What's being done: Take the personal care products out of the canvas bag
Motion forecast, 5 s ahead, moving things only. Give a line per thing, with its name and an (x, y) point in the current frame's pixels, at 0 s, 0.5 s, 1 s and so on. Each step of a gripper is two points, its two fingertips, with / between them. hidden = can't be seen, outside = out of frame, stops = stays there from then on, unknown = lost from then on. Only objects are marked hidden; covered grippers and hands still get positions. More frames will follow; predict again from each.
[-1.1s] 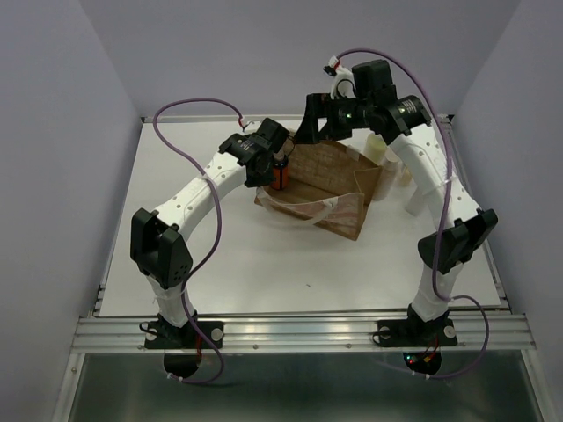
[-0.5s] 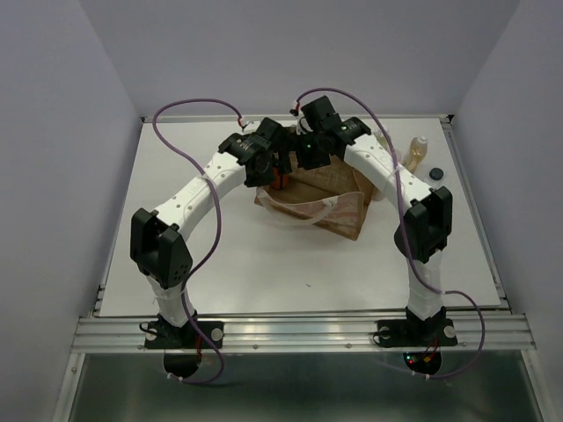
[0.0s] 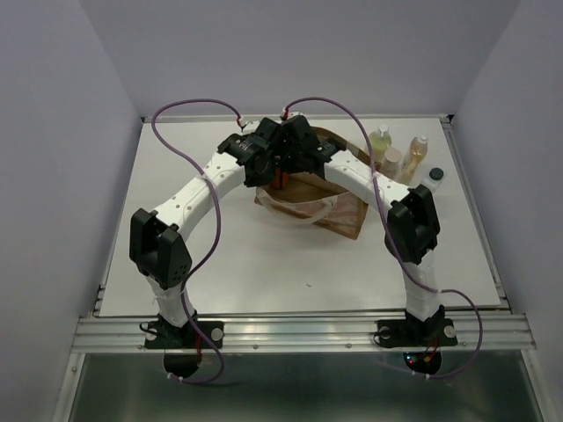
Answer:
orange spray bottle: (280, 172) (276, 170) (275, 168) (273, 167) (274, 167) (285, 162) (301, 133) hidden hidden (387, 187) (392, 212)
brown canvas bag: (317, 185) (313, 178) (312, 176) (310, 173) (309, 173) (309, 175) (309, 174) (307, 173) stops
robot's left gripper: (259, 184)/(260, 184) (257, 186)/(259, 185) (255, 186)/(256, 186) (256, 188)/(257, 188) (257, 189)/(258, 189) (258, 188)/(259, 188) (258, 185)/(259, 185) (255, 183)/(257, 183) (250, 168)/(257, 166) (237, 147)/(267, 136) (195, 151)/(224, 134)
robot's right gripper: (270, 169)/(297, 164) (265, 155)/(293, 155) (260, 152)/(287, 156) (267, 148)/(278, 149) (265, 149)/(274, 149) (283, 133)/(293, 133) (298, 107)/(309, 106) (351, 61)/(364, 62) (400, 96)/(413, 99) (395, 149)/(406, 152) (398, 191)/(408, 194)

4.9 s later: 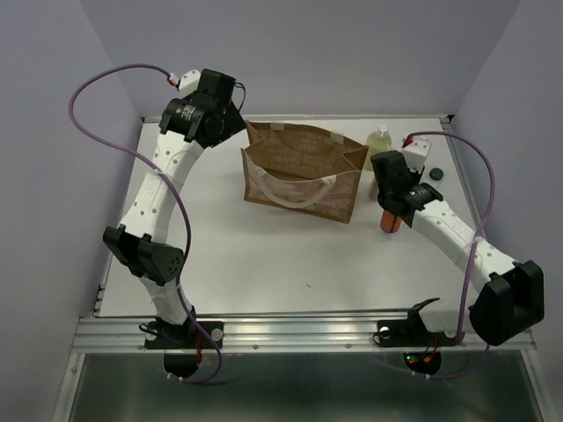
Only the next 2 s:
robot's left gripper: (205, 145)/(234, 129) (191, 163)/(220, 146) (190, 165)/(219, 149) (190, 164)/(219, 148) (185, 156)/(215, 140)
robot's right gripper: (398, 183)/(408, 186) (396, 182)/(405, 186) (388, 180)/(414, 191) (397, 151)/(427, 169) (385, 134)/(415, 150)

